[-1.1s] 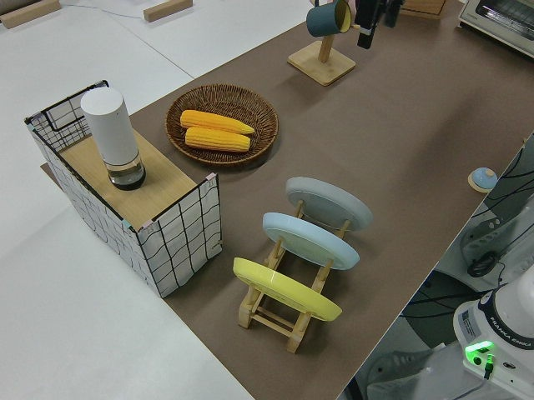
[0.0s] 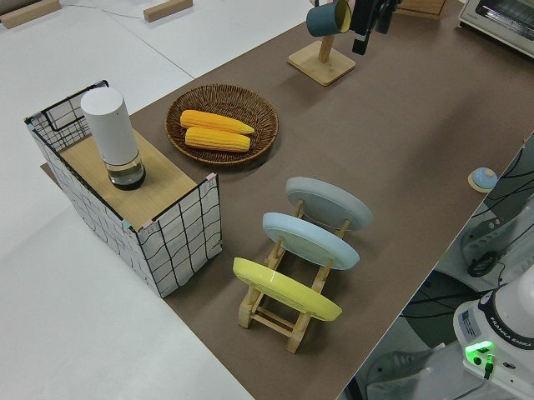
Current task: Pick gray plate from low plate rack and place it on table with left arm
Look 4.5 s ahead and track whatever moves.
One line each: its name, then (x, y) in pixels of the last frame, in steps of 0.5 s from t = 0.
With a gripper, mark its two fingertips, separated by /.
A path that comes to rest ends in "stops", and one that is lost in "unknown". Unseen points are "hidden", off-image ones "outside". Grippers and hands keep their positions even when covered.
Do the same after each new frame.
gray plate: (329, 205) (329, 205) (329, 205) (329, 205) (329, 204) (331, 194) (335, 166) (340, 150) (348, 161) (354, 169)
robot gripper: (358, 53)/(381, 33) (343, 96)/(366, 80) (328, 139)/(350, 128) (318, 176)/(337, 169) (325, 190)/(335, 184) (332, 190)/(335, 184) (336, 162)/(339, 157) (342, 146)/(346, 140) (352, 152)/(356, 145) (360, 157)/(365, 149)

